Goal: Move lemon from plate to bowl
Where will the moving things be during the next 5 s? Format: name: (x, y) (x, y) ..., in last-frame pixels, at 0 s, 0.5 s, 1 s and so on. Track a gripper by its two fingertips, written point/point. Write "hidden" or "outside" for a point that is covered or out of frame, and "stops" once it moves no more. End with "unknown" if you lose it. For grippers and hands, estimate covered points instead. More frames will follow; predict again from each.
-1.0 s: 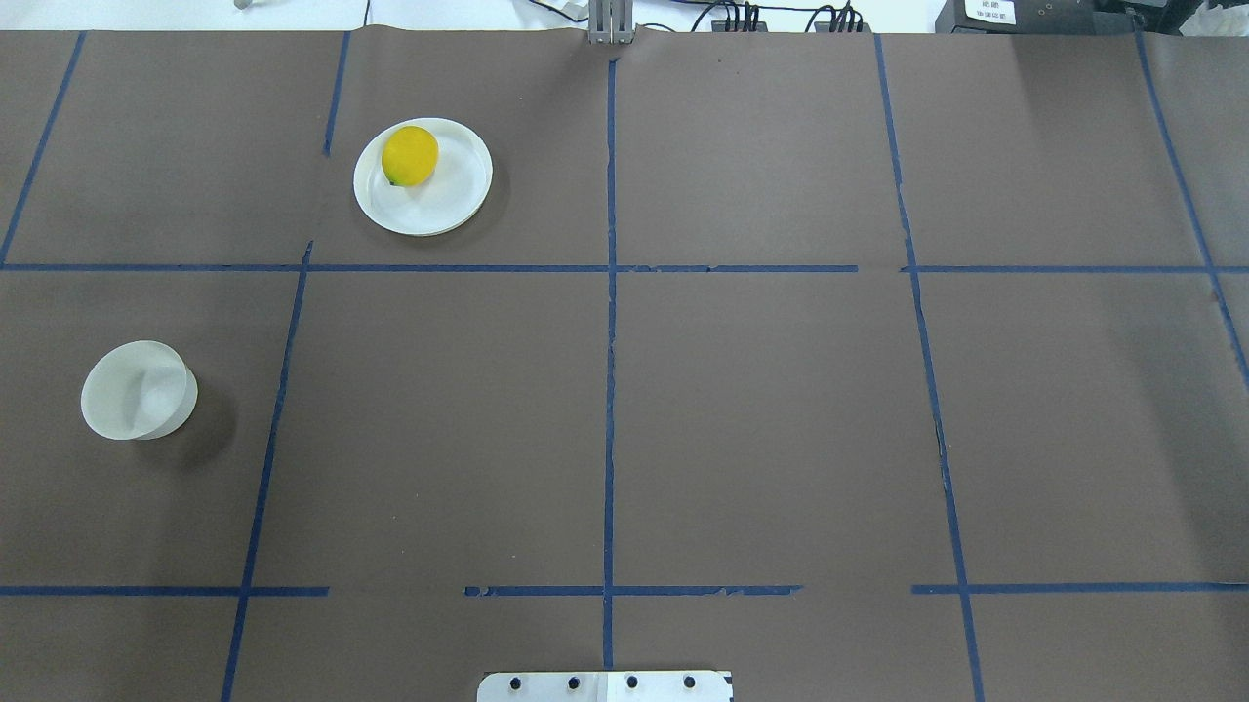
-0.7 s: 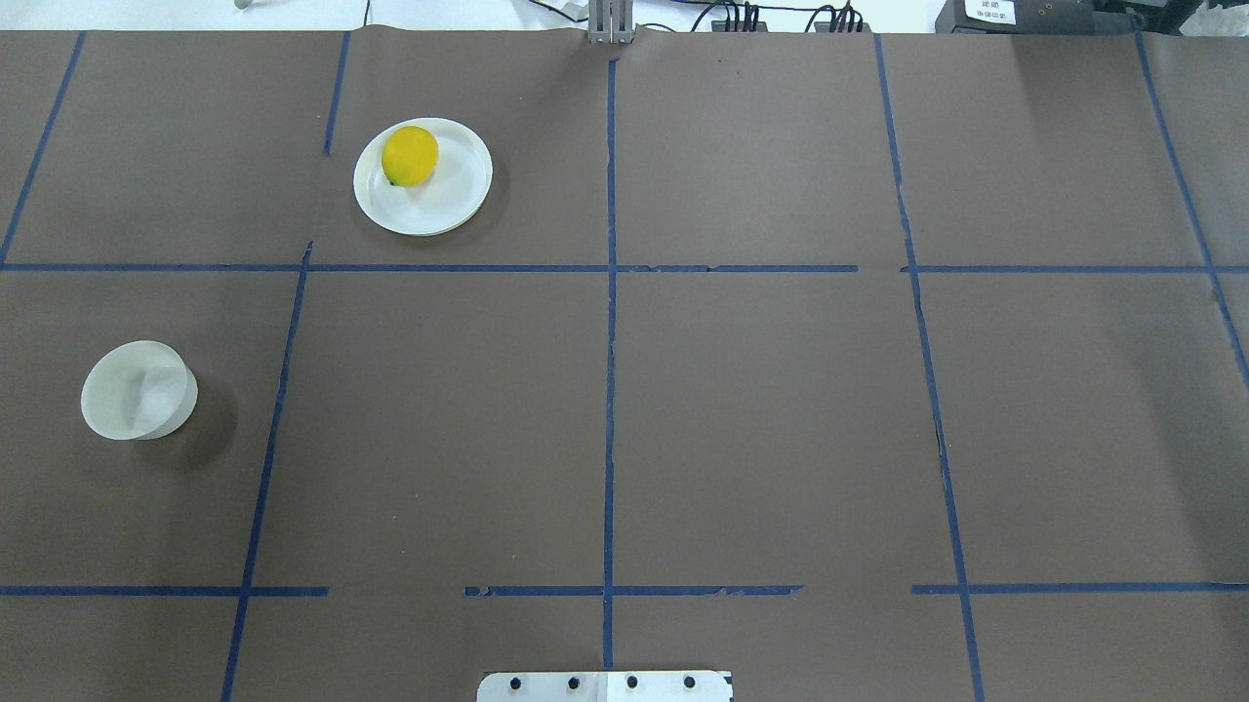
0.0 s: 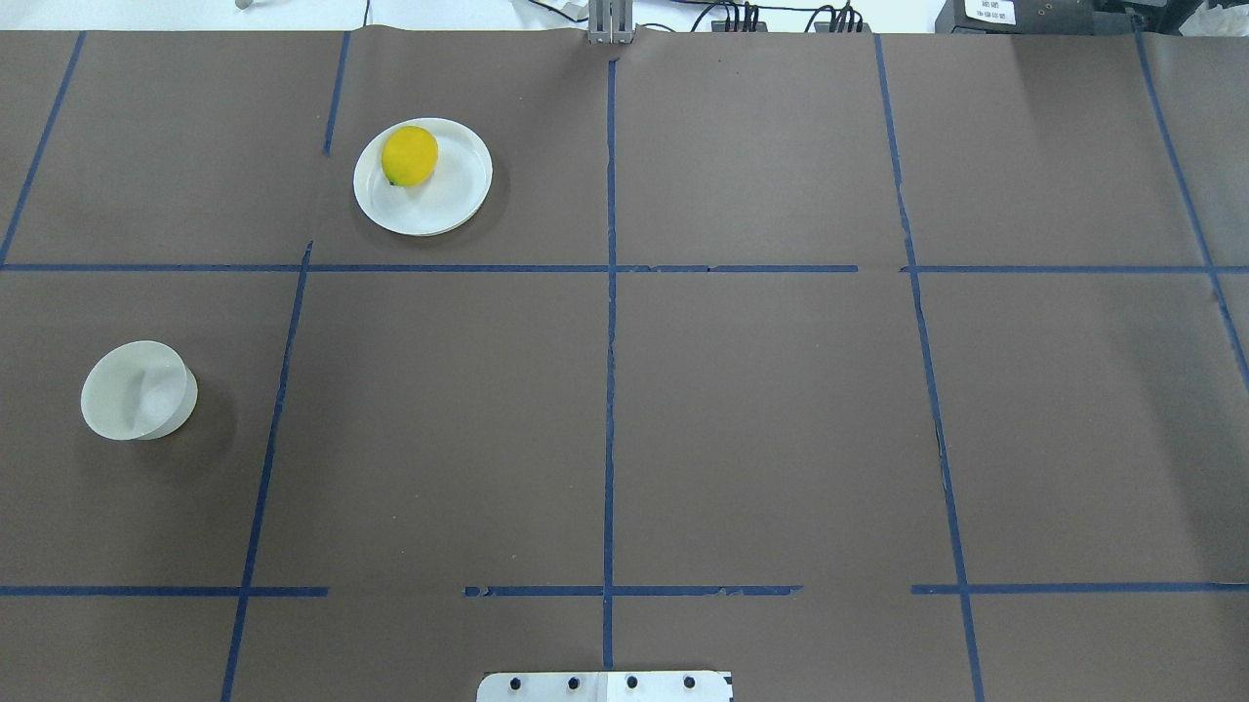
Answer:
yellow lemon: (410, 156) (410, 156) (410, 156) (410, 156) (410, 156) (410, 156) (410, 156) (410, 156) (410, 152) (373, 139) (263, 222)
black robot gripper: outside (53, 181)/(18, 165) (219, 193)/(148, 172) (358, 149)/(287, 136) (422, 142)/(353, 133) (433, 152)/(366, 144) (443, 168)/(377, 158) (443, 168)/(377, 158) (437, 160)/(381, 150) (400, 145)/(347, 134) (291, 230)/(251, 210)

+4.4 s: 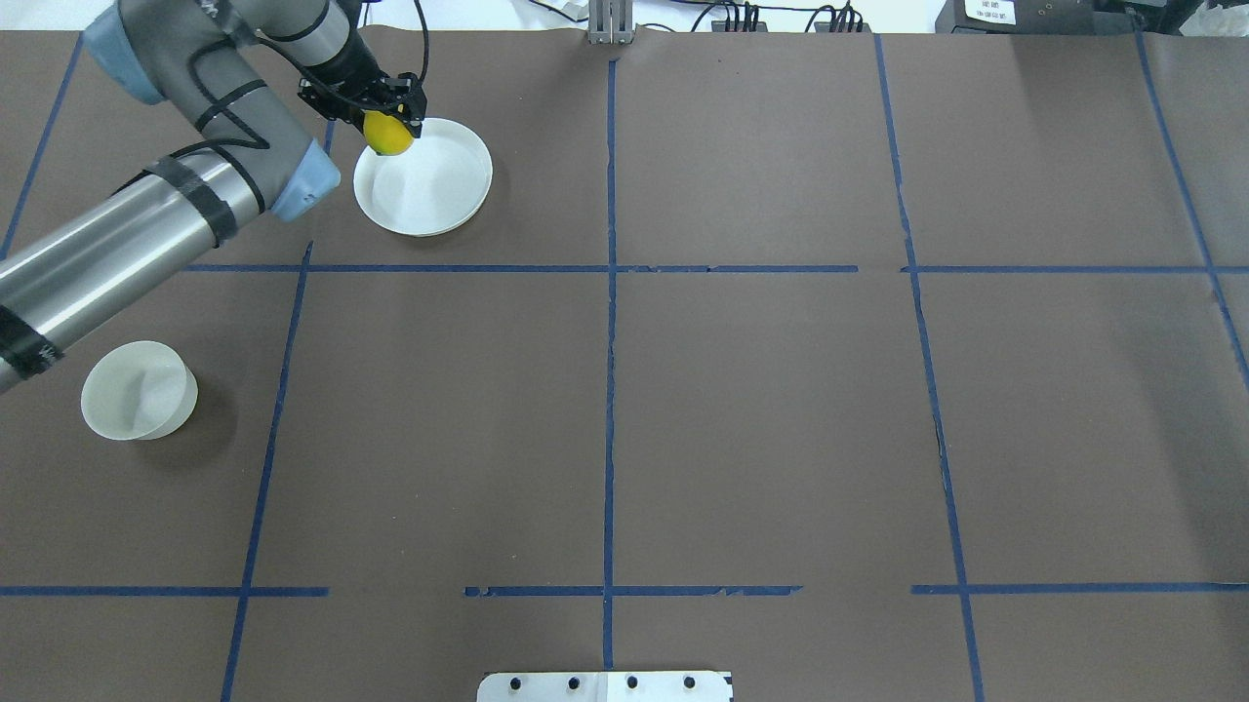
yellow lemon: (388, 127) (278, 210) (168, 294) (112, 353) (127, 374) (139, 390) (123, 406) (128, 400) stops
black robot gripper: (416, 133)/(361, 123) (306, 218)/(265, 199) (197, 303)/(168, 276) (143, 363)/(123, 331) (154, 380)/(135, 348) (159, 381)/(140, 349) (119, 335)/(103, 312) outside outside outside outside

